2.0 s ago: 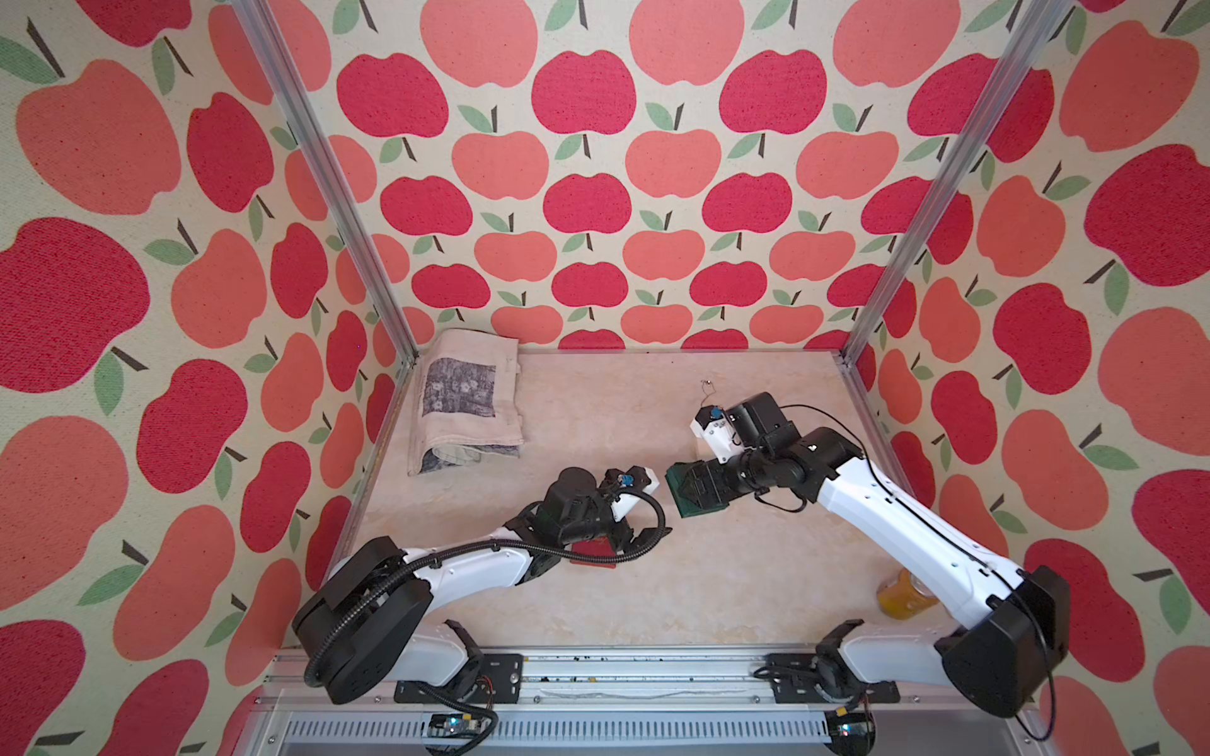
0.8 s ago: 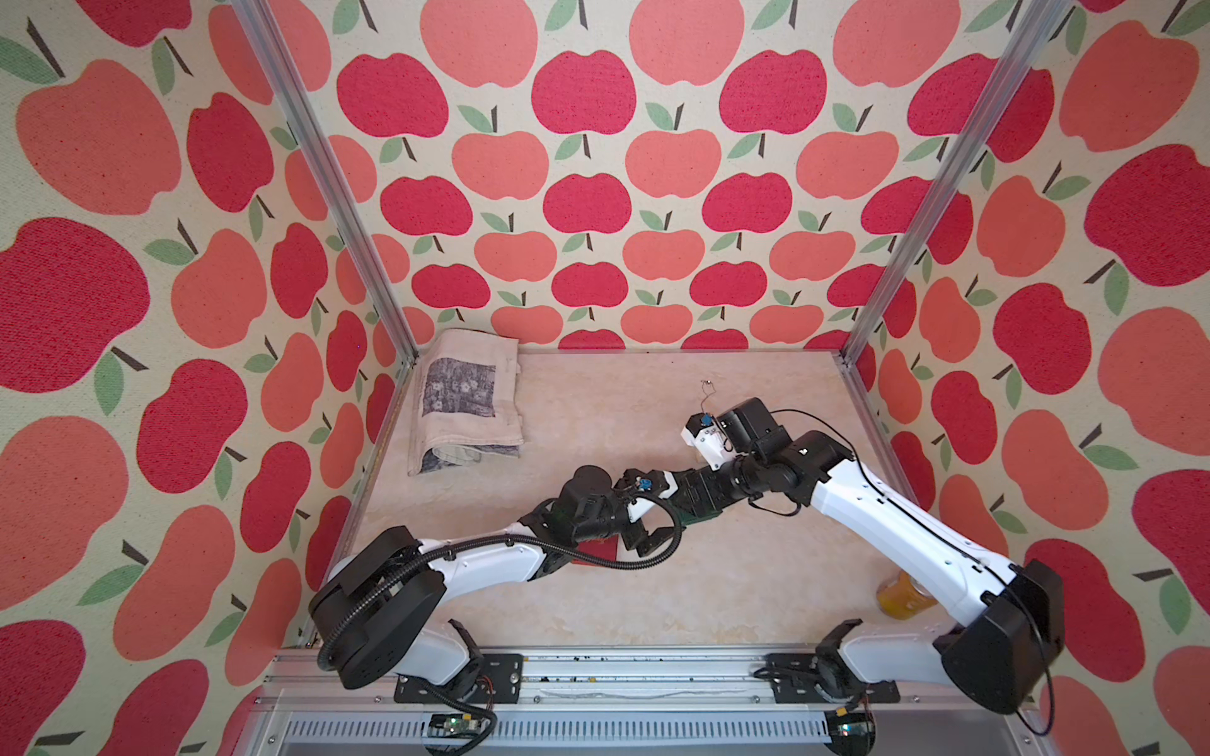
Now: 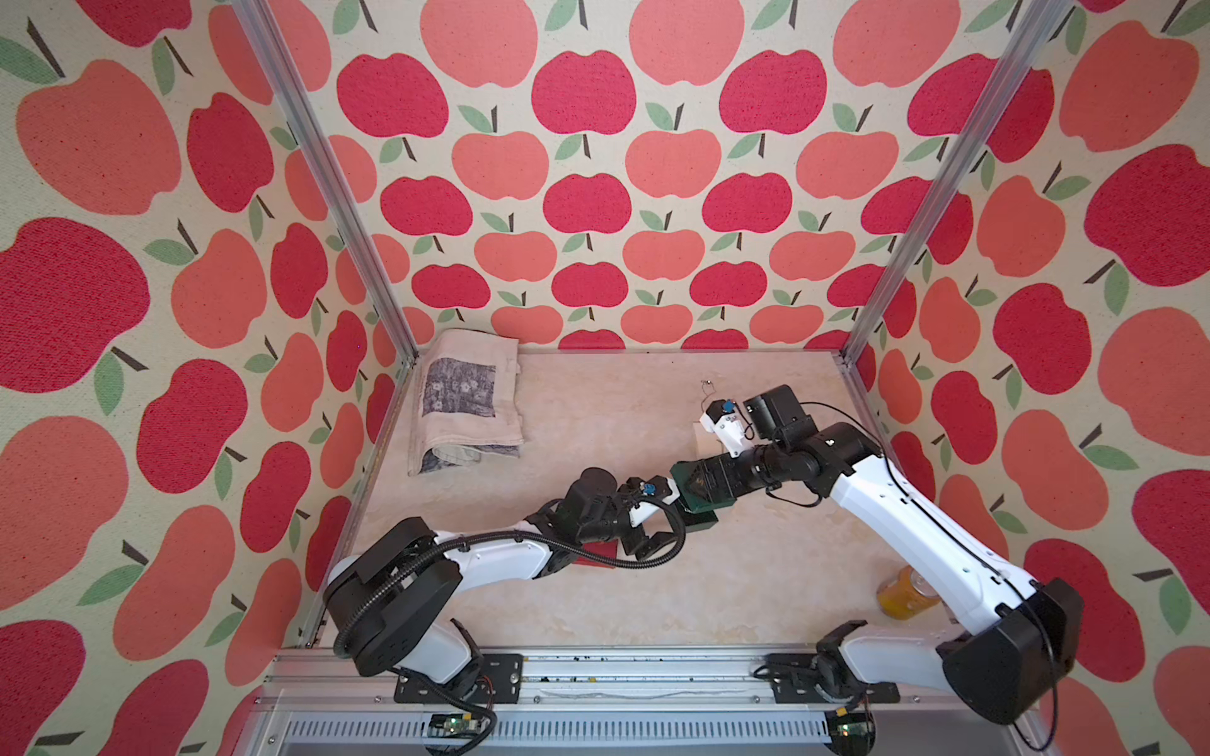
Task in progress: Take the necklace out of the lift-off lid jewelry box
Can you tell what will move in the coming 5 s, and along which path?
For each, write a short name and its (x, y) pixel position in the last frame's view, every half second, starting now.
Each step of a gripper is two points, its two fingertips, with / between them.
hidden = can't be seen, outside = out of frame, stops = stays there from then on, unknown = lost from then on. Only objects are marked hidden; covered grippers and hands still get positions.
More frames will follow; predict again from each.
dark green box lid: (698, 486) (739, 520) (739, 532) stops
robot's left gripper: (666, 495)/(682, 535) (659, 505)/(675, 544) (659, 505)/(675, 543) (659, 499)/(676, 538) (655, 501)/(672, 540) (655, 501)/(672, 540) (655, 501)/(672, 540) (652, 498)/(674, 544) (633, 491)/(661, 534) (623, 495)/(653, 537) (622, 498)/(652, 539)
robot's right gripper: (686, 487)/(718, 477) (718, 519)/(756, 519) (720, 516)/(760, 518) (700, 500)/(715, 498) (695, 499)/(709, 498) (690, 500)/(700, 498) (691, 505)/(692, 504) (695, 505)/(696, 504) (703, 513)/(705, 513) (689, 516)/(698, 516) (676, 503)/(690, 499)

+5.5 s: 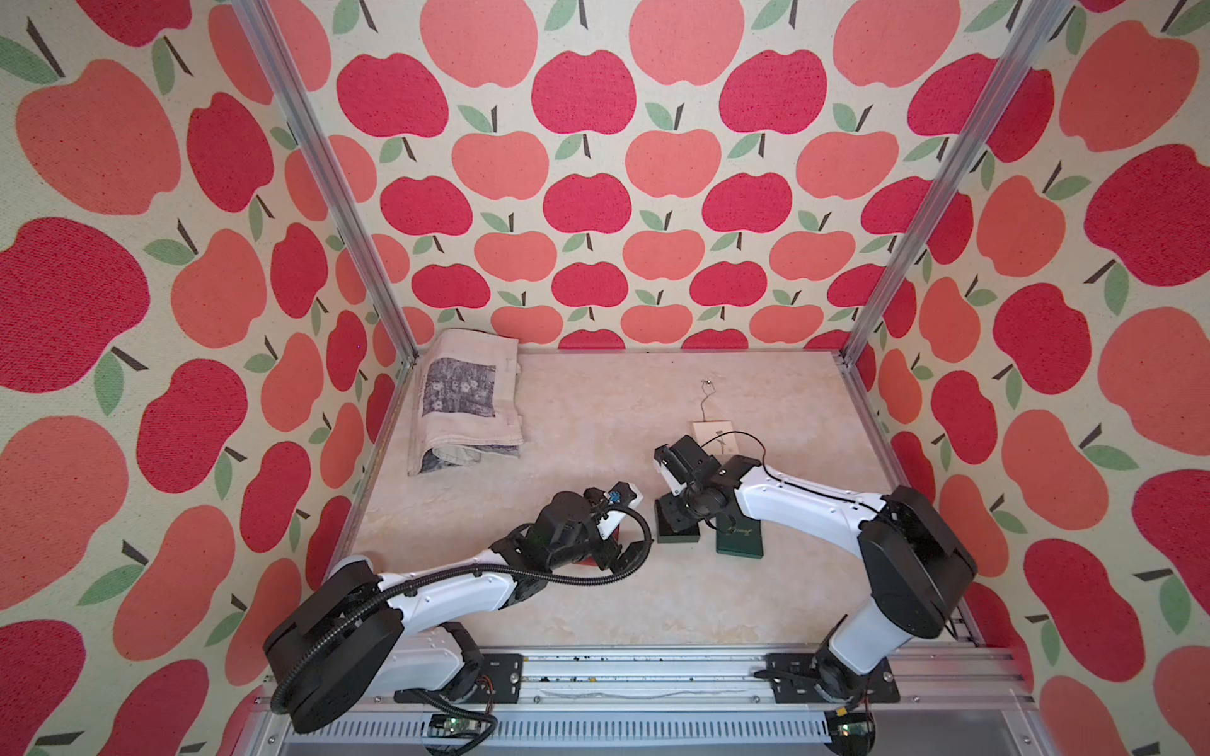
robot's left gripper: (622, 501)/(651, 542) (621, 502)/(648, 538) (632, 503)/(655, 531) (640, 503)/(661, 529) (659, 507)/(674, 533) (665, 511)/(673, 524) stops

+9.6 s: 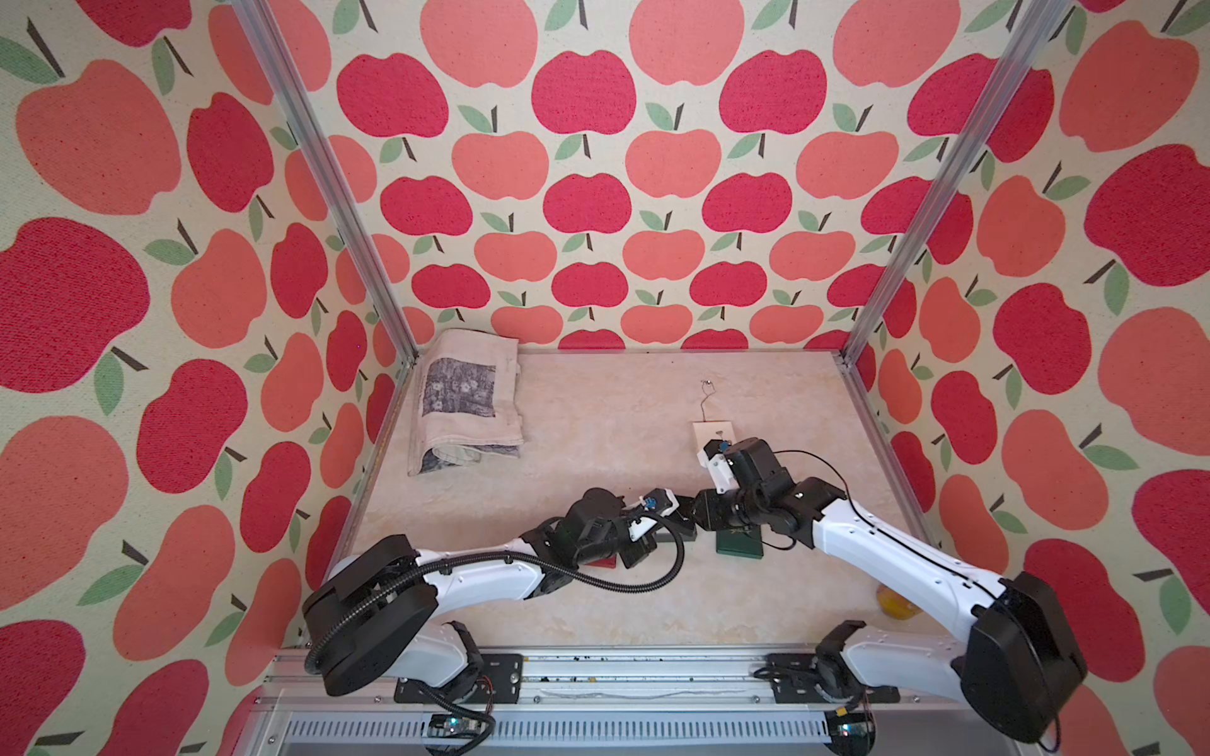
black foam insert: (681, 512) (681, 512) (681, 512) (681, 512) (681, 512) (679, 513) (683, 517) (688, 524) (660, 503) (643, 499) (639, 499)
thin silver necklace: (684, 512) (686, 512) (686, 512) (686, 512) (686, 512) (687, 507) (687, 496) (683, 480) (684, 452) (675, 435) (667, 425)
robot's left gripper: (667, 520)/(667, 522) (666, 520)/(667, 521) (666, 519)/(667, 521) (666, 517)/(667, 519) (666, 517)/(667, 519) (665, 515)/(665, 517) (669, 524)/(670, 525) (674, 529)/(675, 531) (647, 510)/(648, 512) (630, 508)/(631, 510) (627, 510)/(628, 511)
robot's right gripper: (685, 513)/(695, 512) (690, 511)/(695, 510) (691, 507)/(706, 507) (687, 516)/(700, 518) (690, 513)/(694, 514) (699, 502)/(700, 503) (693, 475)/(695, 475) (691, 446)/(693, 446) (693, 412)/(695, 412) (682, 398)/(683, 399) (670, 379)/(672, 379)

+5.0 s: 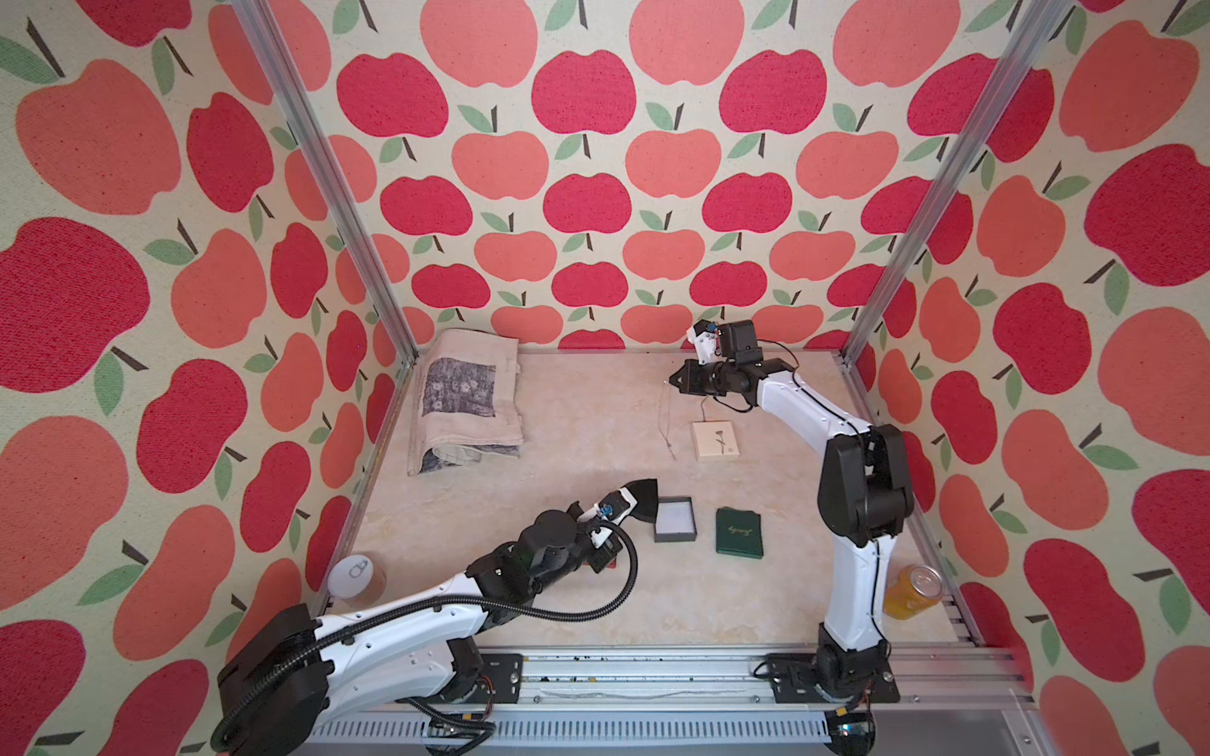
black foam insert: (639, 499) (637, 499) (631, 495) (631, 495) (633, 493) (640, 490) (654, 483) (668, 476) (673, 477) (675, 487) (676, 503)
thin silver necklace: (667, 425) (664, 420) (658, 401) stops
robot's left gripper: (627, 510)/(628, 511) (624, 509)/(625, 510) (619, 504)/(620, 506) (619, 506)/(620, 508) (621, 503)/(622, 504) (625, 501)/(626, 502) (632, 490)/(633, 491) (657, 484)/(658, 485) (662, 487)/(664, 489) (648, 482)/(664, 499) (640, 495)/(649, 503)
robot's right gripper: (670, 379)/(672, 379) (658, 368)/(659, 368) (654, 353)/(655, 353) (654, 374)/(657, 375) (656, 382)/(668, 385) (662, 377)/(674, 380) (676, 417)/(695, 420) (675, 468)/(694, 469) (675, 475)/(681, 476) (682, 483)/(685, 484) (680, 499)/(684, 500)

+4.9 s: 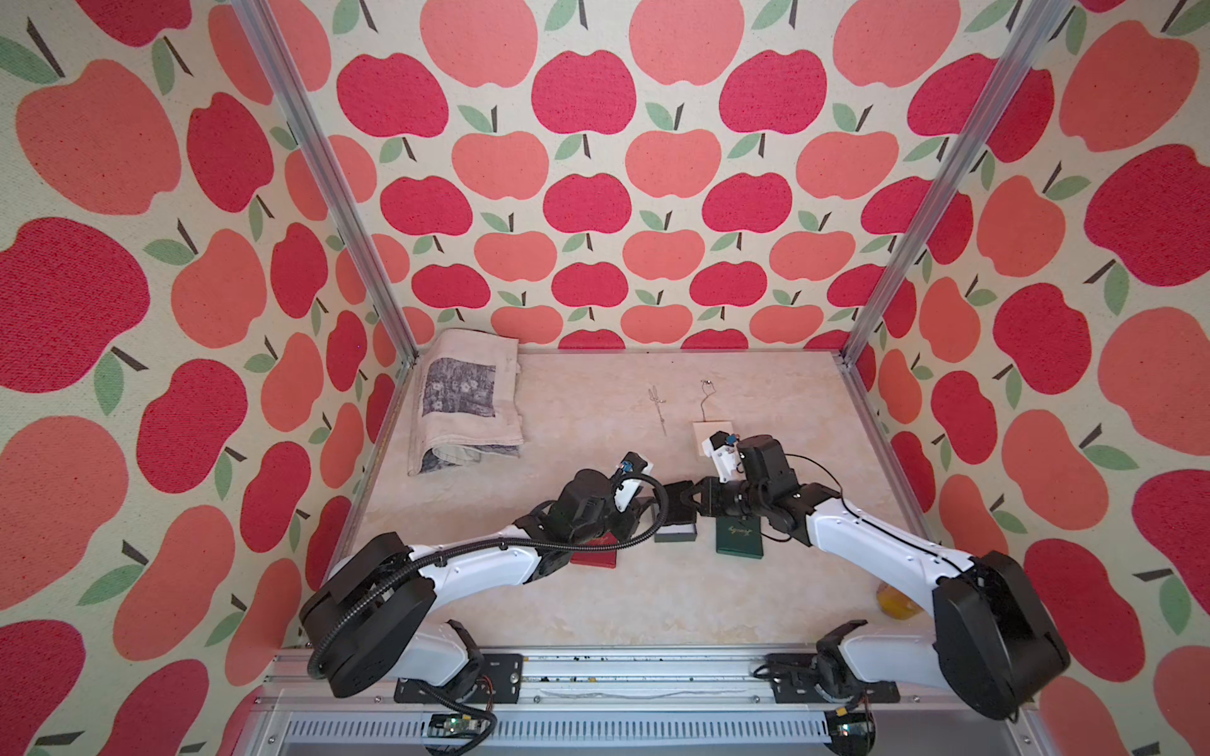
robot's left gripper: (641, 490)/(652, 500) (643, 505)/(647, 508) (646, 514)/(647, 515) (651, 521)/(652, 521) (651, 520)/(652, 521) (661, 509)/(662, 510) stops

